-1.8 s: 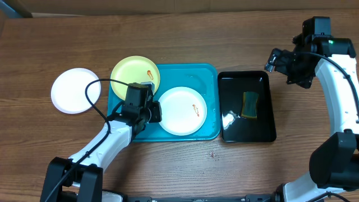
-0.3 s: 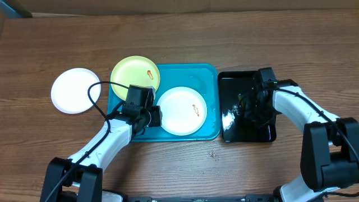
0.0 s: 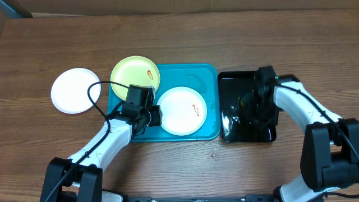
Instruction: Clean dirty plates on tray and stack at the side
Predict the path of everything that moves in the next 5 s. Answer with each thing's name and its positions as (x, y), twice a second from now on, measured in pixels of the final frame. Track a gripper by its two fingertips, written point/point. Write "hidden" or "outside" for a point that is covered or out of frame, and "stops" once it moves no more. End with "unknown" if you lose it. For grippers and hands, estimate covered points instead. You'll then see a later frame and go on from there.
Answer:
robot's right gripper: (247, 122)/(259, 124) (246, 106)/(264, 109) (243, 113)/(261, 116) (240, 97)/(257, 100) (241, 99)/(255, 102) (235, 99)/(251, 102) (243, 107)/(257, 109) (249, 110)/(252, 111) (253, 105)/(253, 105) (253, 100)/(253, 100) (255, 92)/(256, 92)

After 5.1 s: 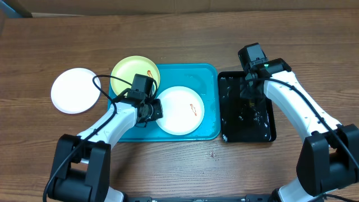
green and yellow sponge: (251, 98) (250, 97) (217, 100) (197, 104) (197, 104) (197, 105) (198, 106) (212, 102) (229, 95) (243, 91) (243, 95)
robot's left gripper: (155, 113)/(155, 113) (159, 110)/(159, 110) (159, 110)/(159, 110) (159, 110)/(159, 110) (159, 110)/(160, 110) (159, 110)/(160, 110) (159, 110)/(160, 110) (158, 111)/(159, 110) (158, 111)/(160, 110) (157, 110)/(162, 109) (159, 111)/(159, 111)
robot's right gripper: (256, 92)/(256, 92) (254, 91)/(254, 91) (205, 83)/(205, 83) (199, 97)/(199, 97) (197, 98)/(202, 93) (196, 99)/(200, 95) (198, 102)/(198, 102) (185, 111)/(185, 111) (213, 79)/(213, 79) (243, 95)/(246, 95) (250, 70)/(273, 75)

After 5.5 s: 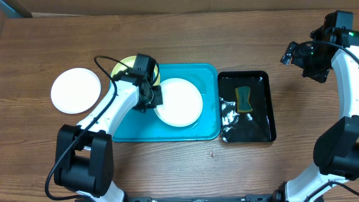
white plate: (178, 102) (185, 84) (217, 81) (245, 78) (247, 74) (210, 72) (157, 72) (105, 71) (68, 77) (67, 89) (74, 92)
robot's left gripper: (153, 102)/(153, 102) (151, 76)/(151, 76) (186, 71)/(186, 71) (224, 77)/(224, 77) (229, 67)/(230, 67) (229, 65)/(229, 65) (198, 69)/(198, 69) (92, 78)/(92, 78) (38, 97)/(38, 97) (49, 108)/(50, 106) (71, 103)/(82, 84)

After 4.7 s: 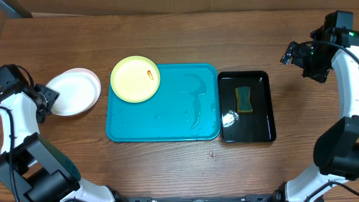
yellow plate: (135, 79) (135, 79) (135, 79) (135, 79) (138, 78) (153, 90) (167, 102) (169, 104) (169, 103) (169, 100) (169, 99)
robot's left gripper: (45, 113)/(54, 97) (90, 95)/(99, 84) (109, 94)/(115, 90) (114, 97)/(119, 93) (122, 98)/(126, 94) (133, 104)/(133, 104) (145, 116)/(152, 114) (139, 101)/(152, 99) (143, 102)/(147, 102) stops
robot's right gripper: (281, 62)/(306, 74) (281, 62)/(306, 74) (281, 62)/(306, 74) (281, 62)/(306, 74) (281, 62)/(306, 74) (281, 62)/(306, 74) (281, 62)/(306, 74) (281, 62)/(306, 74) (281, 62)/(306, 74) (269, 79)/(281, 84) (242, 102)/(251, 103)

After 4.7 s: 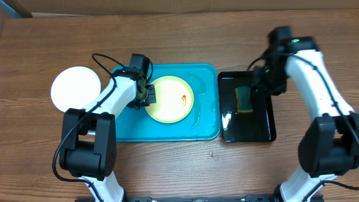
green and yellow sponge: (243, 99) (243, 103) (243, 101) (244, 101) (245, 102) (246, 106) (248, 105) (251, 103) (254, 100) (250, 103) (225, 87)
robot's right gripper: (253, 91)/(264, 93) (243, 106)/(244, 106) (235, 89)/(252, 90) (235, 95)/(247, 96) (234, 97)/(251, 99) (244, 105)/(245, 105) (249, 94)/(249, 94) (253, 98)/(253, 98) (254, 96)/(254, 96) (247, 93)/(247, 93) (226, 77)/(226, 77)

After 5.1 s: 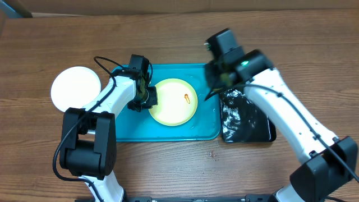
yellow plate: (173, 102) (173, 102) (173, 102) (173, 102) (172, 104) (171, 106) (171, 108) (171, 108) (172, 108) (175, 107) (185, 104)
green and yellow sponge: (219, 83) hidden hidden hidden hidden (185, 107) (192, 91) (230, 88) (249, 96) (247, 98) (245, 100)
robot's left gripper: (149, 105)/(150, 105) (149, 106)/(151, 106) (149, 106)/(152, 106) (149, 106)/(152, 106) (149, 106)/(152, 106) (148, 107)/(151, 106) (148, 107)/(151, 106) (145, 107)/(155, 105) (143, 106)/(158, 104) (146, 108)/(154, 107) (151, 106)/(151, 106)
robot's right gripper: (213, 75)/(213, 75) (184, 85)/(184, 85) (188, 88)/(189, 88) (188, 90)/(192, 87) (189, 92)/(190, 92) (186, 102)/(186, 102) (176, 94)/(176, 94) (246, 84)/(246, 84) (241, 101)/(257, 102) (272, 70)/(298, 80) (275, 70)/(301, 81)

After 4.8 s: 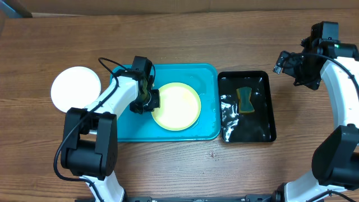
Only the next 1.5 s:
yellow plate: (176, 107) (198, 101) (219, 96) (237, 91)
robot's left gripper: (153, 109)/(153, 109) (157, 76)/(157, 76) (203, 77)/(203, 77) (222, 82)/(222, 82)

